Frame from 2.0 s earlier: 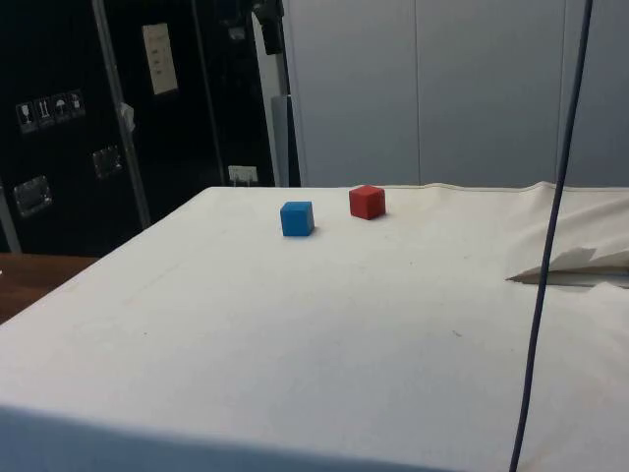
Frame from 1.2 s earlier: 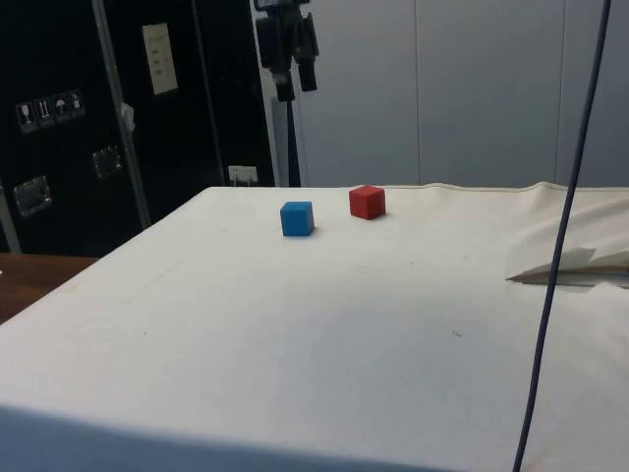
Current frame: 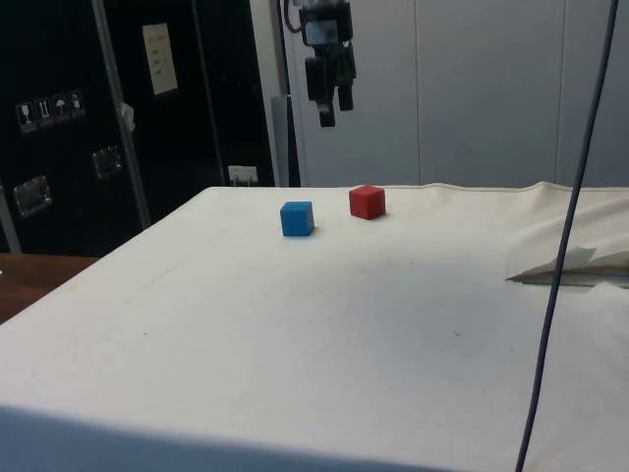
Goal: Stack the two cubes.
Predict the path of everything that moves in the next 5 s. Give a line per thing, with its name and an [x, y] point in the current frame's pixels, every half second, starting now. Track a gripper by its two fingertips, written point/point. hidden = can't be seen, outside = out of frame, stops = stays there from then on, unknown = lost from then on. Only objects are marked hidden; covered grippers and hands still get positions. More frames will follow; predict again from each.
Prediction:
red cube: [368, 202] [368, 202] [368, 202] [368, 202] [368, 202] [368, 202] [368, 202] [368, 202] [372, 200] [364, 186] [347, 165]
robot gripper: [327, 126]/[347, 110] [340, 133]/[358, 117] [344, 147]/[363, 132] [347, 164]/[369, 147] [350, 175]/[374, 157] [353, 186]/[379, 168] [355, 197]/[383, 179] [357, 206]/[386, 188] [365, 207]/[381, 194] [356, 194]/[374, 180] [338, 173]/[357, 159]

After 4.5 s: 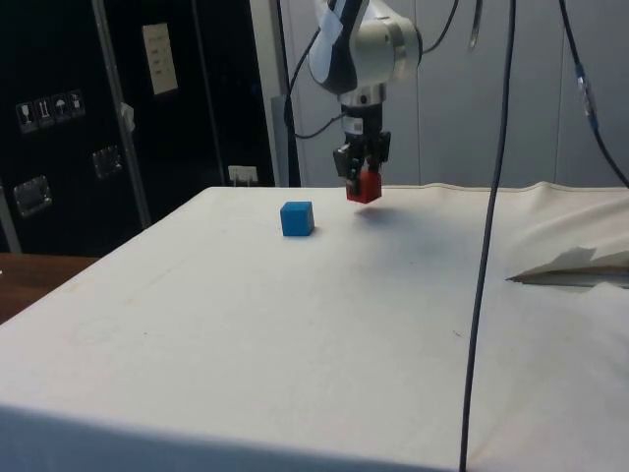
red cube: [364, 186] [347, 165] [330, 145] [309, 136] [292, 128] [284, 145] [284, 160] [288, 171] [292, 182] [294, 189] [295, 192]
robot gripper: [356, 194]/[374, 180] [338, 173]/[357, 159] [320, 152]/[341, 138] [298, 142]/[322, 128] [282, 136]/[304, 121] [272, 152]/[295, 137] [271, 168]/[295, 152] [276, 179]/[300, 163] [280, 190]/[304, 174] [282, 198]/[306, 181] [283, 201]/[307, 183]

